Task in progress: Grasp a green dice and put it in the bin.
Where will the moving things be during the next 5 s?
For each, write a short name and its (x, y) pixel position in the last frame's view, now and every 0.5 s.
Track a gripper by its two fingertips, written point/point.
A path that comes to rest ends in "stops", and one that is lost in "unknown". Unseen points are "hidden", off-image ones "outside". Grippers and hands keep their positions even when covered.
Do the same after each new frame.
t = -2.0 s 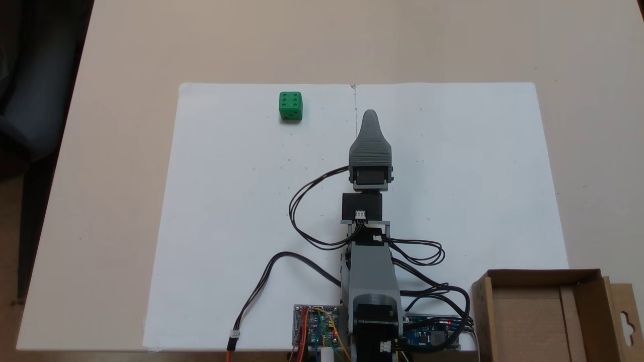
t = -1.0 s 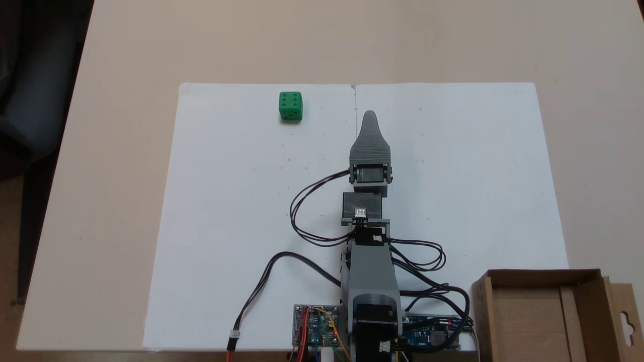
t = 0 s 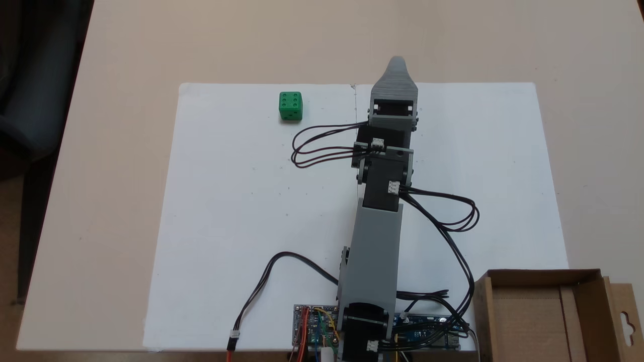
gripper: (398, 27)/(395, 63) (378, 36)/(377, 81) (364, 63)/(365, 107) (356, 68)/(359, 109) (353, 74)/(356, 114) (333, 59)/(332, 98) (297, 36)/(296, 76) (276, 39)/(274, 76) (299, 34)/(290, 68) (294, 45)/(286, 78) (292, 46)/(284, 78)

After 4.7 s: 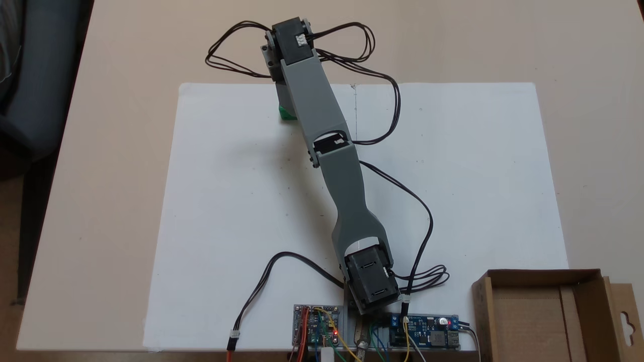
gripper: (293, 47)/(286, 78) (280, 49)/(274, 81) (268, 50)/(263, 83) (285, 49)/(278, 80) (280, 43)/(273, 75) (281, 50)/(275, 81) (282, 68)/(276, 96) (281, 67)/(276, 95) (281, 80)/(277, 95) (292, 89)/(287, 104) (322, 79)/(315, 95)

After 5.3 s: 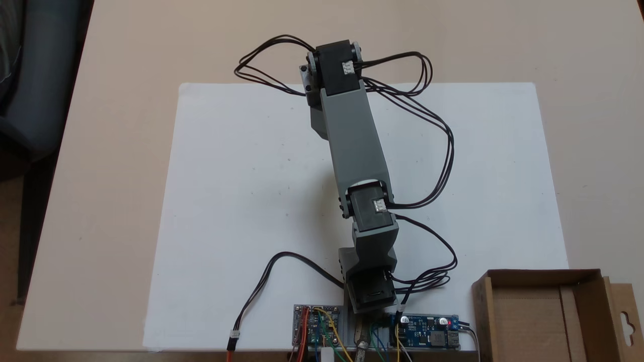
gripper: (330, 78)/(322, 95) (374, 75)/(365, 92) (499, 119)/(483, 133) (597, 176)/(573, 184) (624, 272)/(597, 273) (585, 310)/(562, 308) (629, 323)/(580, 320) outside/(595, 308) (616, 145)/(574, 172) (497, 23)/(479, 64) (409, 42)/(404, 77)

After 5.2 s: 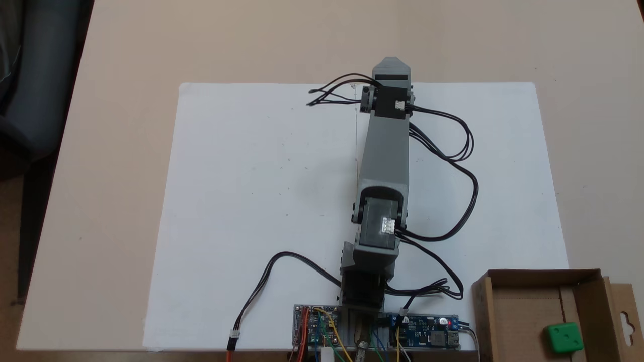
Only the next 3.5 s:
gripper: (390, 30)/(388, 67) (373, 42)/(374, 75) (366, 86)/(368, 111) (366, 113)/(367, 130) (368, 113)/(370, 119) stops

